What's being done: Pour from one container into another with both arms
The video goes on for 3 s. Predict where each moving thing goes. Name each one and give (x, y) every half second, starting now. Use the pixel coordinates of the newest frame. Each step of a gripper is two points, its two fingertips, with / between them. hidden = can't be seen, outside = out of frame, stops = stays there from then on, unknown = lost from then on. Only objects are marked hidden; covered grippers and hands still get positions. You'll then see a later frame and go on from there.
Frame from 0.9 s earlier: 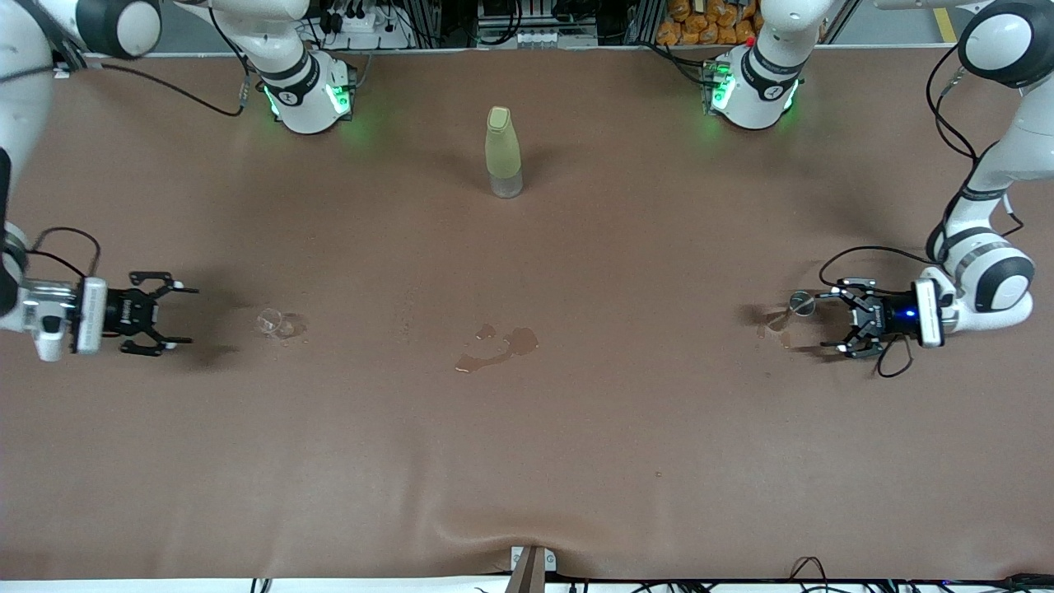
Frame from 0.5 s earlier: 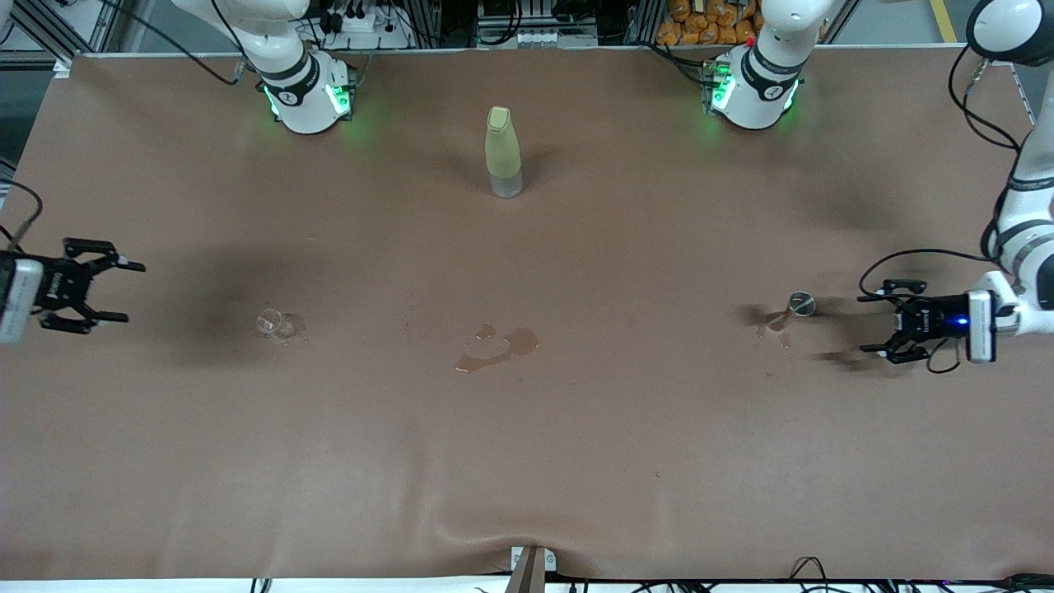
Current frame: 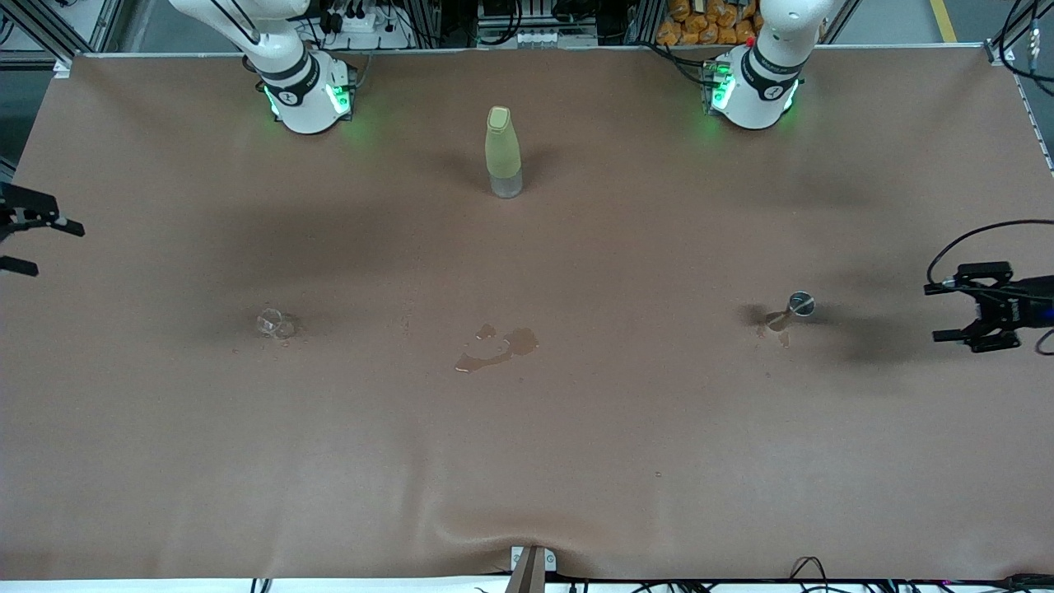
robot's left gripper: (925, 293)/(934, 335) (928, 284)/(960, 317) (939, 283)/(985, 297) (949, 279)/(1011, 278) (928, 276)/(994, 275) (915, 232)/(985, 230) (897, 217)/(968, 215)
robot's right gripper: (38, 267)/(82, 231) (29, 223)/(90, 201) (48, 201)/(112, 189) (44, 198)/(111, 188) (31, 191)/(100, 181) stops

